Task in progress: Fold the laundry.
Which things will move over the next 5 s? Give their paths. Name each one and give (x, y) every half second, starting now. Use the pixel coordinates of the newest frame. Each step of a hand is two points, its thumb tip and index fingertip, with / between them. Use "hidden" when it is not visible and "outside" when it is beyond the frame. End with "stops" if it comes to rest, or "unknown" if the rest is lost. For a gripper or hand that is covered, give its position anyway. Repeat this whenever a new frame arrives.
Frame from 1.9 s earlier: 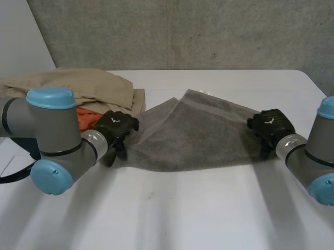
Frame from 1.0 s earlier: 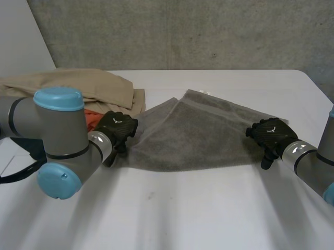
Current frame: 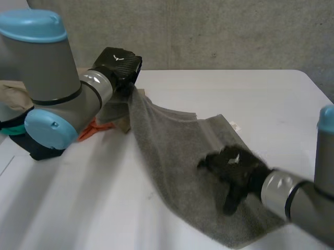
grey towel: (192, 164) (195, 155) (181, 127) (167, 127) (168, 130) (175, 116) (182, 103) (183, 68) (177, 88) (179, 105) (182, 117)
left robot hand: (126, 91)/(132, 84) (127, 94)/(137, 86) (127, 93)/(136, 84) (119, 128)/(132, 103) (107, 138)/(121, 109) (94, 114)/(105, 96) (81, 91)/(90, 83) (82, 23)/(93, 19) (92, 79)/(99, 73) (97, 104)/(102, 96) (101, 113)/(105, 106)
right robot hand: (229, 211)/(199, 167) (212, 136)/(200, 108) (227, 91)/(220, 74) (237, 112)/(229, 98) (245, 120)/(236, 105) (264, 101)/(254, 84) (282, 82)/(271, 63) outside (250, 101)/(242, 91) (254, 131)/(248, 115) (259, 169)/(256, 146)

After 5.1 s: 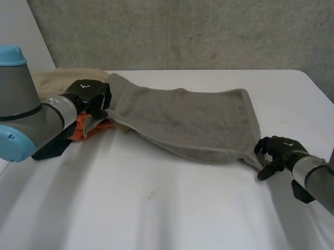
grey towel: (183, 120) (190, 123) (196, 146) (192, 148) (191, 149) (191, 150) (191, 152) (195, 157) (199, 144) (200, 64) (195, 35)
beige trousers: (74, 95) (74, 95) (74, 95) (74, 95) (69, 93) (63, 92) (59, 91) stops
orange towel: (75, 123) (75, 123) (75, 123) (75, 123) (67, 122) (60, 121) (54, 120) stops
green garment: hidden hidden hidden (24, 126) (19, 128) (14, 131) (10, 133) stops
left robot hand: (101, 115)/(106, 108) (111, 156)/(120, 146) (109, 151)/(134, 114) (88, 120)/(105, 93) (92, 138)/(109, 113) (97, 156)/(112, 133) (99, 175)/(114, 154) (92, 198)/(107, 180) (86, 216)/(101, 201) outside outside
right robot hand: (260, 177)/(257, 153) (315, 144)/(307, 133) (315, 154)/(307, 142) (307, 157)/(299, 144) (305, 152)/(297, 139) (303, 148)/(296, 134) (304, 150)/(296, 135) (318, 174)/(304, 158) (329, 193)/(310, 176) outside outside

